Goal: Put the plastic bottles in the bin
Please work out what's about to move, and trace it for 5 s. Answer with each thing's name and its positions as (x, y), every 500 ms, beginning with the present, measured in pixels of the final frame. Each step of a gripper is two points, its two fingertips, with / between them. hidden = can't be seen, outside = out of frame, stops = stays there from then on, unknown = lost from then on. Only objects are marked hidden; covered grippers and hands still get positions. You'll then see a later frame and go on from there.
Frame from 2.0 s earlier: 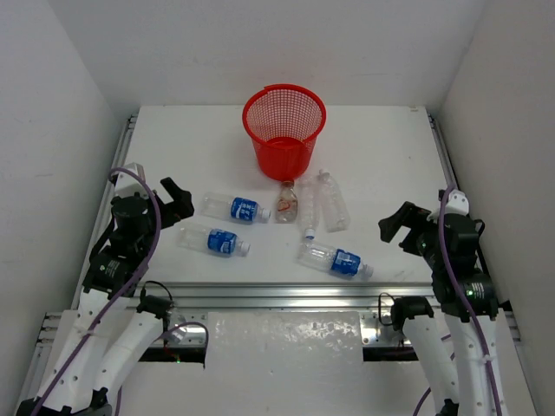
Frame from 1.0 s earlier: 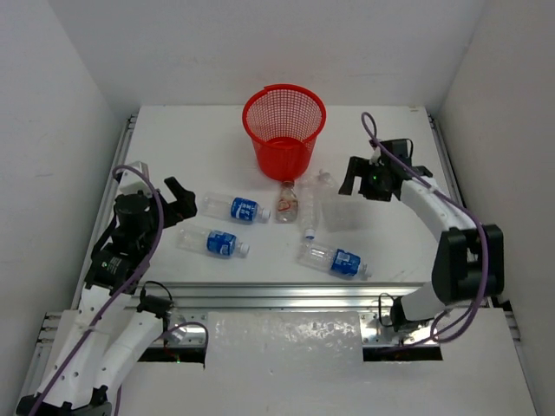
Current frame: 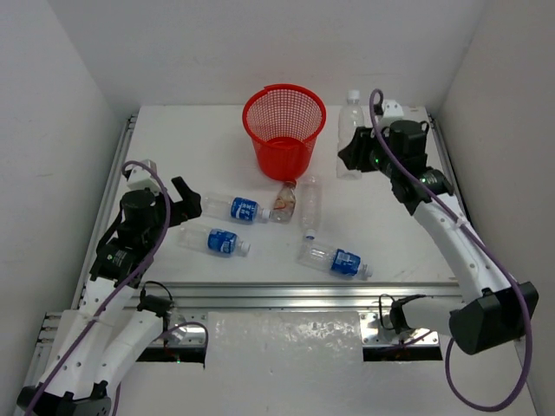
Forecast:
clear unlabelled bottle: (350, 137) (311, 82) (287, 127) (281, 138) stops
blue-labelled bottle: (212, 241) (212, 241) (212, 241) (212, 241) (212, 242) (212, 247) (227, 230) (239, 215) (254, 191) (277, 159) (303, 141)
robot's left gripper: (168, 203)/(198, 195) (167, 203)/(198, 195) (168, 204)/(198, 195) (182, 223)/(205, 202) (185, 247)/(203, 228) (192, 248)/(203, 235) (214, 214)/(222, 208) (235, 193)/(240, 195) (181, 148)/(205, 132) (175, 198)/(202, 182) (188, 212)/(212, 193)
robot's right gripper: (342, 151)/(354, 150) (295, 83)/(314, 81) (314, 114)/(344, 112) (344, 196)/(374, 194) (338, 205)/(367, 201) (329, 213)/(355, 207) (275, 243)/(289, 231) (231, 227)/(241, 216) (263, 165)/(270, 163) (285, 80)/(296, 78) (281, 88)/(311, 82)

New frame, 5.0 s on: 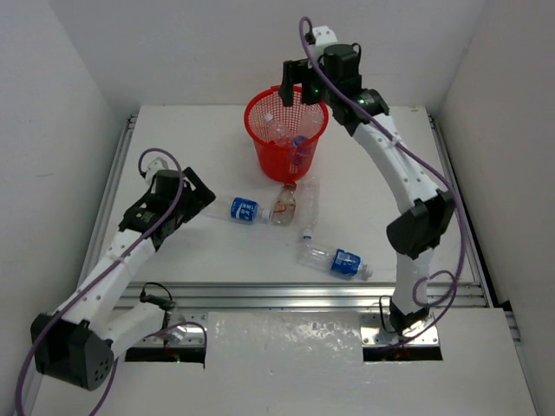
blue-labelled bottle: (235, 208) (235, 208) (235, 207) (235, 207) (249, 206) (268, 176) (279, 125) (276, 133) (273, 140) stops
robot's left gripper: (188, 212)/(212, 193) (207, 216)/(226, 195) (216, 209)/(227, 194) (219, 188)/(226, 182) (247, 185)/(250, 187) (174, 152)/(199, 136) (169, 199)/(199, 186) (176, 198)/(205, 187) (239, 208)/(267, 205) (270, 199)/(295, 199) (277, 208)/(292, 208)
robot's right gripper: (281, 88)/(312, 81) (309, 145)/(339, 134) (293, 187)/(320, 174) (269, 215)/(287, 200) (236, 224)/(249, 210) (261, 165)/(273, 161) (274, 80)/(289, 77) (270, 97)/(300, 90) (331, 152)/(365, 147) (340, 201)/(370, 194) (333, 210)/(361, 201)

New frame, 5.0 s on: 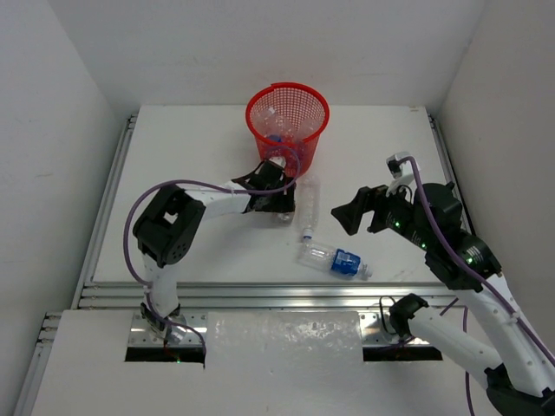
small red-capped bottle: (284, 202) (270, 207) (280, 204) (286, 209) (288, 170) (295, 95) (298, 122) stops
slim clear bottle: (309, 206) (309, 206) (309, 206) (309, 206) (309, 206) (309, 206) (309, 206) hidden (309, 206) (310, 204) (326, 198)
robot's left gripper: (275, 207)/(294, 207) (261, 217)/(272, 216) (277, 211)/(283, 217) (280, 219)/(287, 232) (220, 193)/(248, 190) (199, 212)/(230, 208) (208, 214)/(238, 212) (289, 225)/(313, 239) (308, 206)/(336, 217) (296, 215)/(319, 220) (319, 210)/(332, 214)
robot's right gripper: (334, 209)/(361, 200) (323, 214)/(348, 203) (284, 219)/(294, 204) (278, 202)/(281, 195) (287, 140)/(297, 134) (291, 74)/(303, 71) (295, 71)/(326, 63) (362, 159)/(398, 156) (382, 196)/(418, 195) (369, 204)/(402, 200) (361, 205)/(392, 203)

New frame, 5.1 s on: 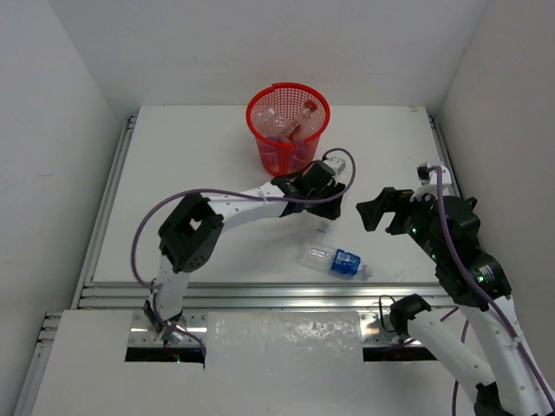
clear unlabelled bottle: (284, 133) (284, 133) (284, 133) (284, 133) (284, 133) (284, 134) (284, 143) stops
blue-labelled bottle: (302, 144) (302, 144) (302, 144) (302, 144) (302, 144) (302, 145) (306, 153) stops
blue-labelled bottle: (271, 140) (271, 140) (271, 140) (271, 140) (271, 140) (272, 141) (273, 150) stops
slim clear bottle: (330, 197) (349, 189) (341, 191) (331, 174) (324, 107) (299, 114) (298, 135) (297, 143) stops
robot's left gripper: (327, 208)/(339, 213) (341, 202)/(348, 212) (335, 207)/(341, 217) (316, 193)/(336, 209) (205, 203)/(238, 199) (202, 221)/(235, 220) (202, 219)/(235, 218) (206, 220)/(239, 220) (262, 244)/(293, 239) (304, 257)/(331, 240) (307, 265)/(329, 249)
robot's right gripper: (359, 204)/(390, 202) (343, 181)/(369, 180) (339, 173)/(358, 174) (331, 163)/(338, 163) (325, 80)/(335, 80) (295, 90)/(304, 89) (279, 119)/(304, 110) (312, 117)/(344, 115) (373, 199)/(407, 206) (386, 213)/(420, 222) (384, 218)/(417, 225)

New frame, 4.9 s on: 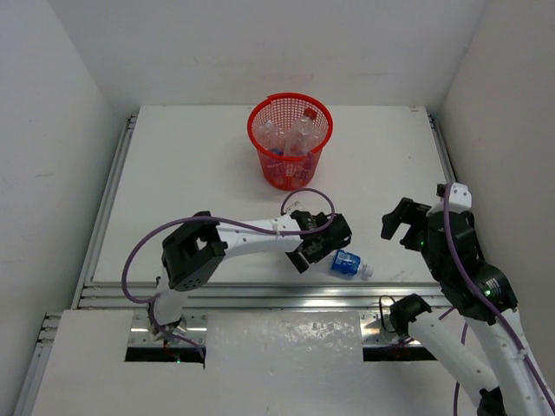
blue-labelled bottle: (335, 260) (302, 260) (235, 169) (243, 84) (268, 78) (280, 100) stops
robot's left gripper: (310, 263)/(334, 245) (292, 257)/(305, 248) (205, 168)/(218, 157) (214, 56)/(231, 48) (260, 58)/(277, 57) (262, 77)/(290, 77) (208, 99)/(243, 88) (180, 173)/(211, 160) (162, 214)/(194, 204) (157, 216)/(189, 205) (155, 216)/(188, 204)
robot's right gripper: (386, 216)/(420, 224) (373, 224)/(406, 228) (367, 221)/(399, 224) (362, 222)/(392, 223) (361, 225)/(391, 224) (360, 225)/(390, 224) (362, 219)/(394, 218) (364, 217)/(396, 216) (376, 225)/(411, 225) (373, 232)/(407, 232) (371, 233)/(404, 232)

